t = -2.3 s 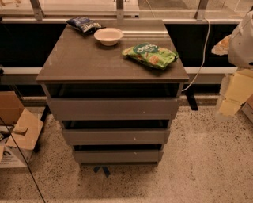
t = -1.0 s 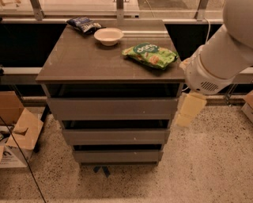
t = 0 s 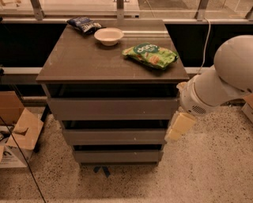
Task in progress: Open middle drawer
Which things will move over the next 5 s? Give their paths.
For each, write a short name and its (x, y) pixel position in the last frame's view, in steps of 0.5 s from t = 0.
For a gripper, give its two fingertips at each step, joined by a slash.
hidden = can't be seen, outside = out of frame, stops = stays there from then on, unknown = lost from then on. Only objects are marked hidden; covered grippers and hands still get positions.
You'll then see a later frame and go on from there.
robot gripper: (177, 86)/(167, 140) (167, 95)/(159, 148) (158, 105)/(152, 155) (155, 112)/(149, 159) (154, 118)/(149, 162) (156, 122)/(150, 164) (154, 124)/(149, 165) (152, 126)/(146, 165) (149, 128)/(143, 166) (151, 125)/(143, 160) (151, 121)/(143, 152)

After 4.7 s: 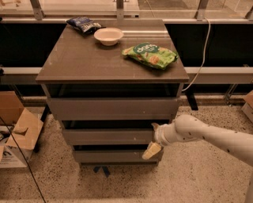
grey drawer: (116, 133) (116, 133) (116, 133) (116, 135) (115, 139) stops
robot gripper: (152, 124)/(144, 158) (151, 120)/(143, 151) (148, 123)/(142, 146) (145, 129)/(142, 142) (144, 137)/(144, 144) (144, 137)/(144, 143) (144, 136)/(143, 143) (144, 134)/(142, 148) (146, 130)/(142, 157) (148, 130)/(143, 159) (147, 133)/(143, 153)

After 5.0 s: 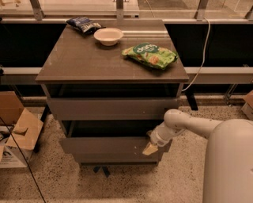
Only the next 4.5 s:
grey drawer: (115, 138) (115, 142) (115, 143) (115, 143) (115, 144) (115, 145) (115, 148) (115, 149) (115, 151) (115, 154)
robot gripper: (147, 133)/(143, 153) (145, 142)/(144, 152) (146, 138)/(145, 160) (147, 134)/(146, 166) (150, 139)/(148, 170) (151, 147)/(149, 171) (150, 157)/(149, 169) (150, 158)/(150, 169) (151, 163)/(150, 174) (151, 168)/(150, 180)

